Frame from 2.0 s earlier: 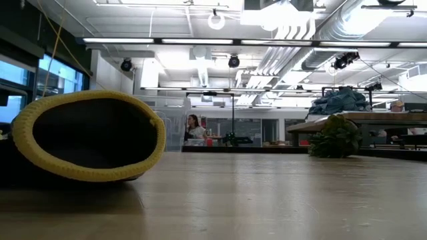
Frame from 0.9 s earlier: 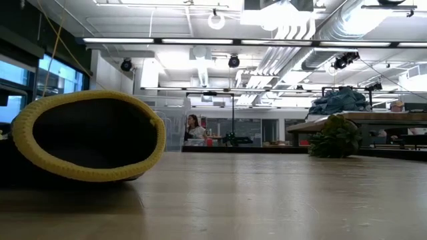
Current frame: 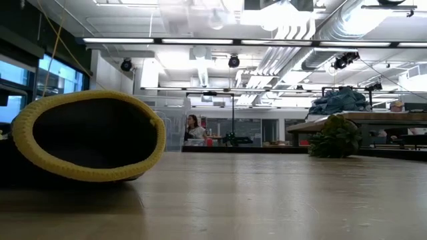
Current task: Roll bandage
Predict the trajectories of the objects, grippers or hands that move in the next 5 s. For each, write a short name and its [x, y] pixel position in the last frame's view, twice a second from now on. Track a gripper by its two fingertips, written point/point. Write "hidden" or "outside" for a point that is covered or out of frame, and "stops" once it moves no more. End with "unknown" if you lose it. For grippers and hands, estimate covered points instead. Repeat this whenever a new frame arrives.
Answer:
clear plastic bag: [199, 7] [203, 13] [212, 18] [214, 21] [214, 21] [214, 21] [216, 17] [214, 12] [214, 11] [209, 12] [197, 19]

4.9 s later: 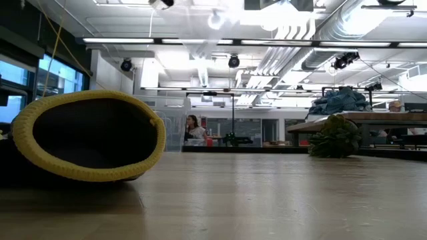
clear plastic bag: [199, 15] [193, 28] [206, 53] [217, 52] [220, 52] [216, 54] [213, 56] [210, 58] [197, 63] [196, 66] [213, 63]
robot's left gripper: outside [156, 13]/[156, 13] [191, 40]/[191, 40] [209, 40]/[209, 40] [222, 34]/[222, 34] [215, 42]/[215, 42] [198, 46]/[198, 46] [191, 50]/[191, 50] [181, 46]/[181, 46] [183, 40]/[183, 40] [204, 38]/[204, 38]
robot's right gripper: outside [230, 5]/[236, 16] [207, 13]/[214, 28] [209, 13]/[217, 27] [214, 22]/[223, 35] [226, 37]/[226, 37] [233, 45]/[233, 45] [232, 39]/[232, 39] [230, 31]/[231, 32] [229, 13]/[239, 29] [209, 12]/[220, 29]

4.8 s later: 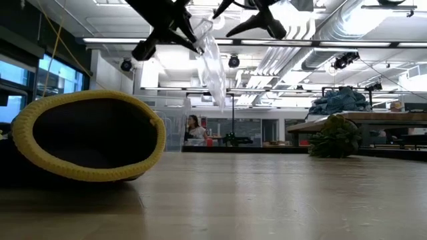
clear plastic bag: [211, 65] [216, 61] [218, 61] [216, 61] [221, 57] [233, 60] [230, 50] [232, 49] [236, 51] [235, 51] [232, 34]
robot's left gripper: [201, 38]/[201, 38] [214, 34]/[214, 34] [212, 37]/[212, 37] [200, 48]/[204, 42] [191, 28]/[201, 7] outside outside outside/[201, 2] [220, 14]/[206, 27] [190, 37]/[189, 37] outside
robot's right gripper: [213, 19]/[225, 35] [211, 28]/[223, 43] [222, 47]/[223, 48] [229, 37]/[229, 37] [232, 37]/[232, 37] [236, 32]/[236, 32] [223, 27]/[223, 27] [225, 24]/[225, 24] [225, 21]/[225, 21] [228, 18]/[228, 18] [230, 15]/[230, 15]

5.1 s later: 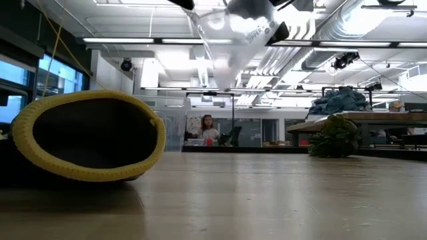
clear plastic bag: [235, 32] [197, 35] [148, 5] [148, 2] [149, 2] [150, 2] [151, 2] [153, 2] [157, 2] [161, 3] [163, 4]
orange bandage roll: hidden hidden hidden hidden hidden hidden hidden [186, 148] [198, 148] stops
robot's right gripper: [226, 12]/[226, 12] [212, 4]/[218, 20] [177, 62]/[186, 78] [98, 90]/[108, 106] [96, 126]/[96, 126] [191, 122]/[191, 122] [156, 117]/[156, 117] [191, 139]/[191, 139] [222, 77]/[222, 77] [201, 104]/[208, 108] [186, 110]/[211, 125]

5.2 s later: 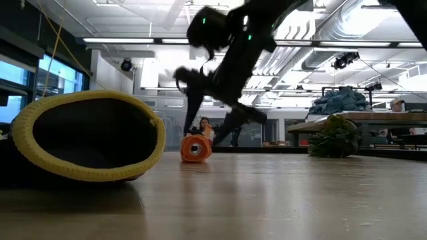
clear plastic bag: [163, 4] [165, 5] [189, 34] [213, 63] [278, 13] [279, 13] [271, 10] [263, 7] [260, 6] [275, 13] [275, 9]
orange bandage roll: [195, 148] [189, 147] [225, 74] [262, 1] hidden hidden hidden hidden hidden hidden hidden
robot's left gripper: outside outside outside [189, 24]/[189, 24] outside outside outside outside outside outside outside
robot's right gripper: [186, 132]/[211, 144] [173, 155]/[198, 168] [231, 95]/[234, 97] outside/[255, 1] outside outside outside outside outside outside outside

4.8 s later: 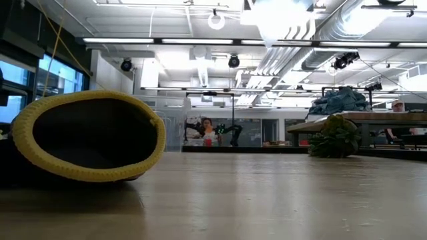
clear plastic bag: [279, 10] [268, 8] [264, 7] [264, 3] hidden hidden [270, 1] [280, 3] [275, 2] [268, 2] [277, 2]
orange bandage roll: hidden hidden hidden hidden hidden hidden [282, 0] [290, 3] [287, 0] hidden hidden

